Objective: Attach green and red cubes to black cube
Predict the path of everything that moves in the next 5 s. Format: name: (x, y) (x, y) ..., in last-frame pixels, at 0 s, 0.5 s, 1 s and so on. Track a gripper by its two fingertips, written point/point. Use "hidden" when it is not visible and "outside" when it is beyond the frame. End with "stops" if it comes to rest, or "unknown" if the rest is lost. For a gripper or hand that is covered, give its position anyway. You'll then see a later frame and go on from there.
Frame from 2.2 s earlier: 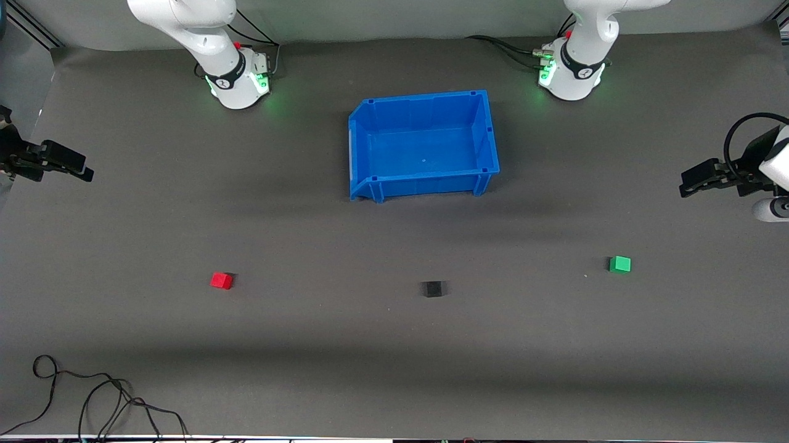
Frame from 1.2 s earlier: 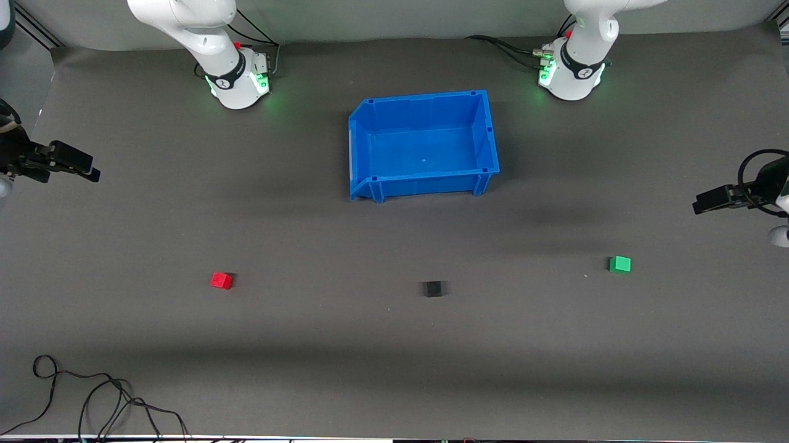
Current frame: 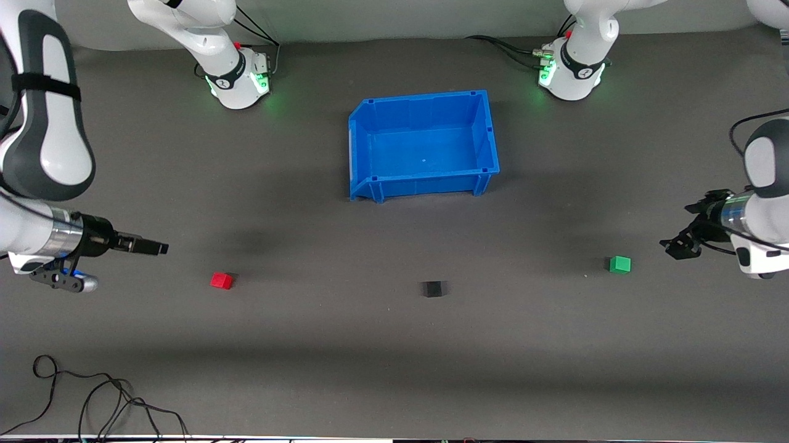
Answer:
robot's left gripper: (665, 243)/(688, 211) (652, 271)/(656, 235) (633, 283)/(634, 250) (626, 279)/(628, 252) (625, 273)/(626, 260) (633, 275)/(635, 261) (628, 287)/(630, 272) stops
robot's right gripper: (134, 240)/(165, 248) (143, 241)/(160, 268) (144, 260)/(153, 294) (160, 276)/(157, 313) (196, 273)/(205, 305) (196, 273)/(205, 305) (200, 271)/(213, 302) stops

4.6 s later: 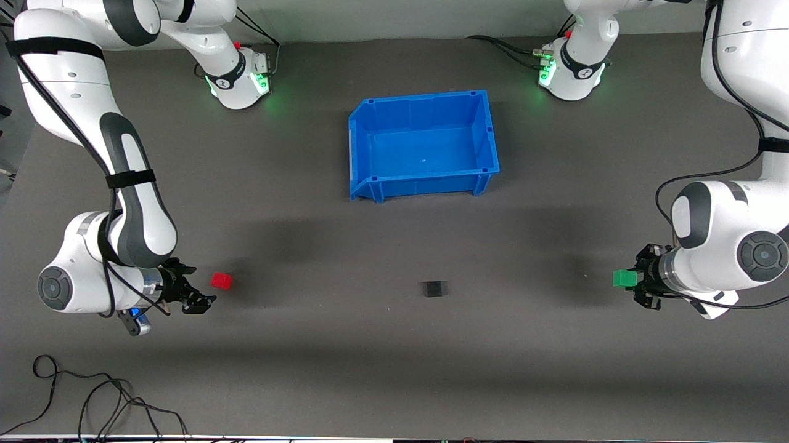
red cube: (222, 281) (222, 281) (222, 281) (222, 281) (222, 281) (222, 281) (222, 281) (222, 281) (222, 281) (219, 280) (244, 293)
green cube: (625, 279) (625, 279) (625, 279) (625, 279) (625, 279) (625, 278) (624, 278) (623, 278) (621, 278) (621, 278) (598, 288)
robot's right gripper: (197, 271)/(213, 300) (194, 271)/(212, 298) (193, 272)/(212, 297) (193, 272)/(212, 297) (190, 272)/(212, 295) (186, 275)/(214, 289) (187, 276)/(215, 289) (199, 270)/(227, 282) (204, 271)/(232, 281) (214, 275)/(227, 280) (232, 281)/(241, 288)

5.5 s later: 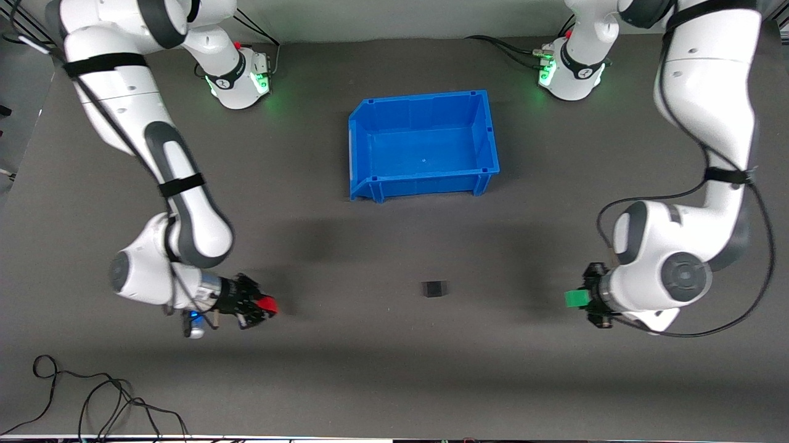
red cube: (266, 305) (332, 299) (384, 292) (407, 288) (419, 287) (422, 289) stops
green cube: (577, 298) (514, 298) (468, 296) (457, 290) (452, 288) stops
robot's left gripper: (584, 307)/(582, 291) (525, 315)/(522, 300) (473, 303)/(472, 289) (464, 297)/(463, 283) (458, 295)/(457, 281) (459, 301)/(455, 274) (469, 314)/(464, 280) (522, 313)/(525, 275) (585, 289)/(607, 256) (649, 237)/(691, 224) (684, 203)/(734, 202)
robot's right gripper: (269, 301)/(272, 313) (335, 306)/(333, 320) (393, 285)/(391, 298) (415, 279)/(414, 291) (425, 286)/(425, 298) (426, 287)/(425, 299) (426, 284)/(425, 303) (423, 285)/(421, 317) (377, 268)/(382, 307) (257, 227)/(281, 260) (147, 199)/(186, 218)

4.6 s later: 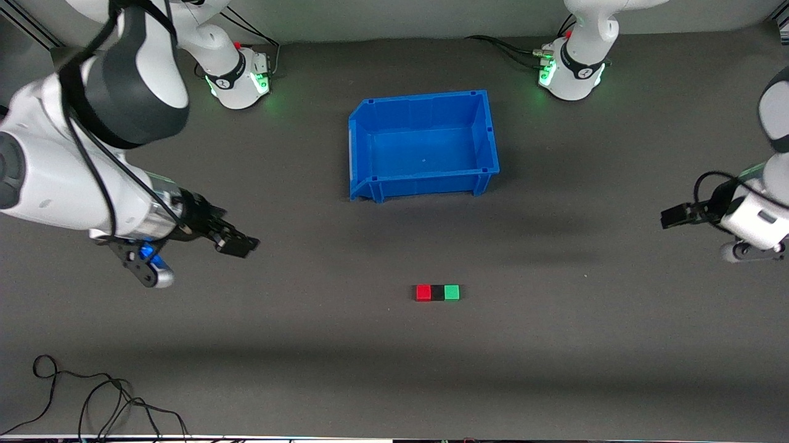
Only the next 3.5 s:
robot's left gripper: (664, 224)/(710, 219) (688, 198)/(740, 197) (699, 186)/(754, 185) (696, 185)/(750, 184) (698, 180)/(753, 179) (696, 182)/(750, 182) stops
robot's right gripper: (226, 217)/(256, 245) (123, 198)/(165, 213) (114, 198)/(157, 211) (93, 197)/(133, 210) (83, 189)/(121, 200) (73, 193)/(114, 199) (57, 184)/(98, 190) (57, 184)/(98, 190)

